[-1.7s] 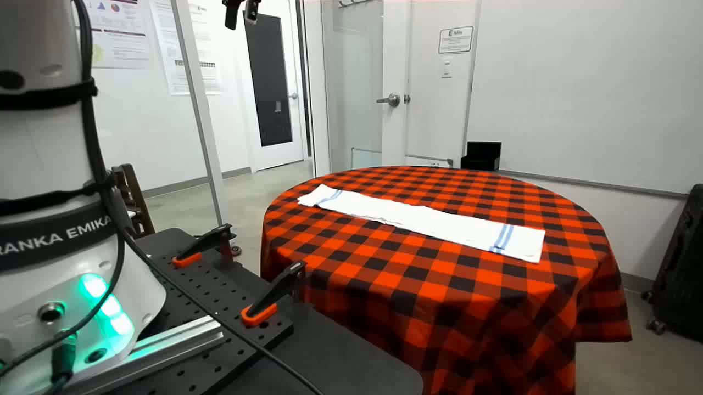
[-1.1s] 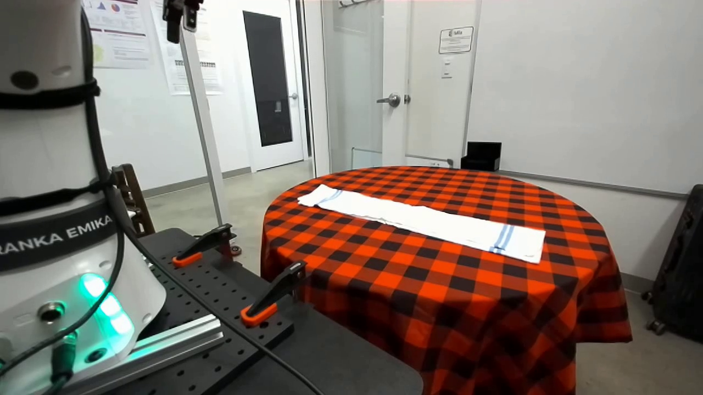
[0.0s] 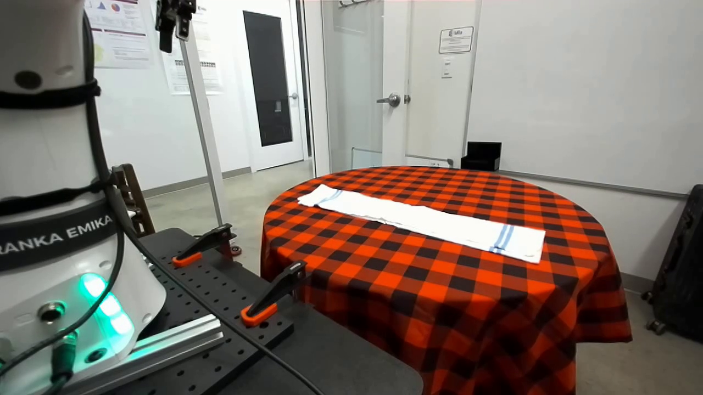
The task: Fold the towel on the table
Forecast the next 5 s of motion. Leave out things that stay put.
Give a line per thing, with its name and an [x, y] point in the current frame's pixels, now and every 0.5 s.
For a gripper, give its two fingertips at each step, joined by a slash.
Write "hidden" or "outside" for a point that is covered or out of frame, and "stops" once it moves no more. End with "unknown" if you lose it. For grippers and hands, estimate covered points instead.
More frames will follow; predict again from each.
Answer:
gripper: [181, 35]/[168, 48] [181, 35]/[168, 48] [181, 35]/[168, 48] [186, 35]/[172, 49] [218, 34]/[204, 50] [257, 40]/[241, 59] [309, 96]/[291, 115] [324, 139]/[305, 153] [320, 161]/[300, 172] [321, 163]/[301, 172] [330, 179]/[310, 187]

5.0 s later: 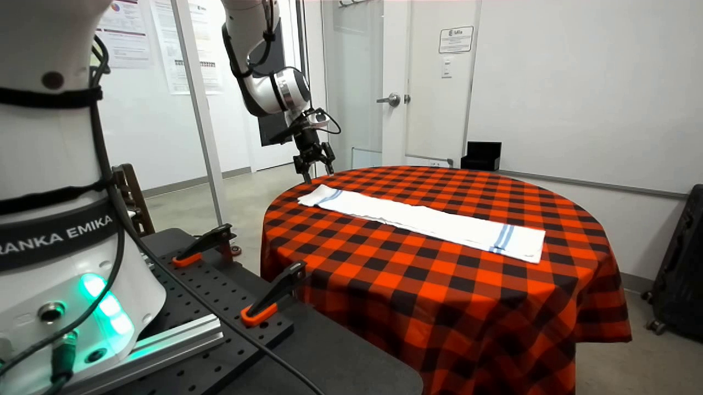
white towel with blue stripes: [415, 219] [415, 219] [415, 219] [412, 219] [403, 215] [397, 210] [395, 202] [373, 194] [358, 190] [368, 187] [378, 172]
gripper: [330, 179]/[310, 187] [329, 191]/[310, 197] [324, 197]/[314, 200] [318, 197]/[317, 197] [313, 175]/[312, 175] [316, 144]/[314, 145] [325, 114]/[324, 115] [307, 104]/[306, 105] [291, 100]/[289, 101] [335, 78]/[333, 80] [355, 46]/[354, 47]

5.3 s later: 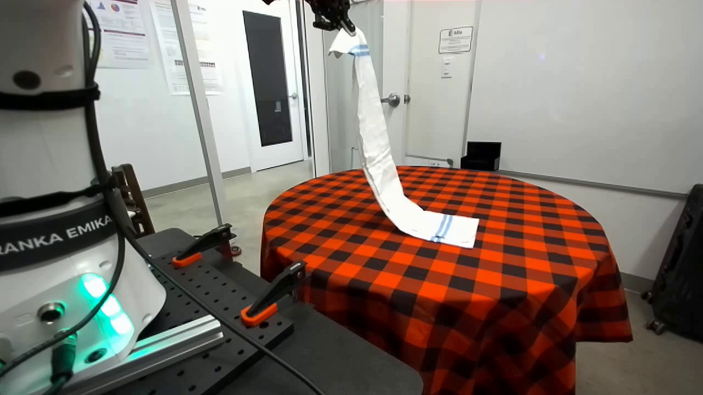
white towel with blue stripes: [383, 162] [359, 160] [335, 158] [339, 155] [364, 146] [376, 147] [386, 150] [392, 161] [394, 177] [375, 188] [367, 190]
gripper: [353, 33]/[352, 35] [326, 35]/[325, 37] [297, 35]/[296, 37] [319, 39]/[318, 41] [365, 15]/[365, 17] [381, 11]/[381, 14] [388, 37]/[388, 39] [391, 64]/[391, 67] [383, 107]/[382, 109] [346, 130]/[345, 131] [337, 138]/[336, 139]

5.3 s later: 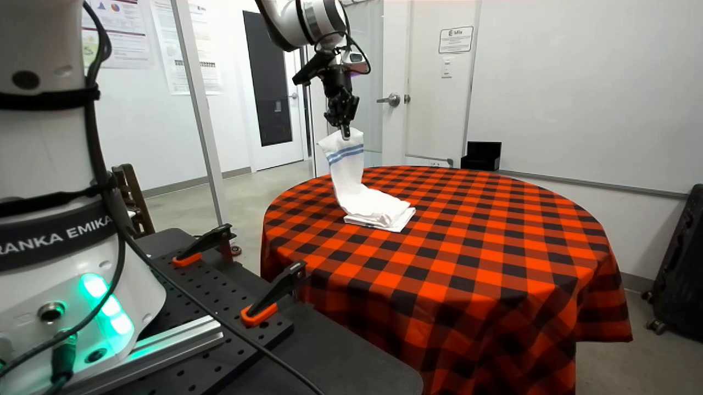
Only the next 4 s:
white towel with blue stripes: [365, 191] [370, 194] [374, 196] [380, 199] [387, 215] stops
gripper: [345, 141]/[344, 141] [366, 142]/[365, 143] [365, 159]/[364, 160] [393, 163]/[392, 164] [395, 168]/[386, 177] [373, 155]/[357, 167] [339, 129]/[322, 141] [281, 100]/[270, 108] [255, 67]/[248, 75]

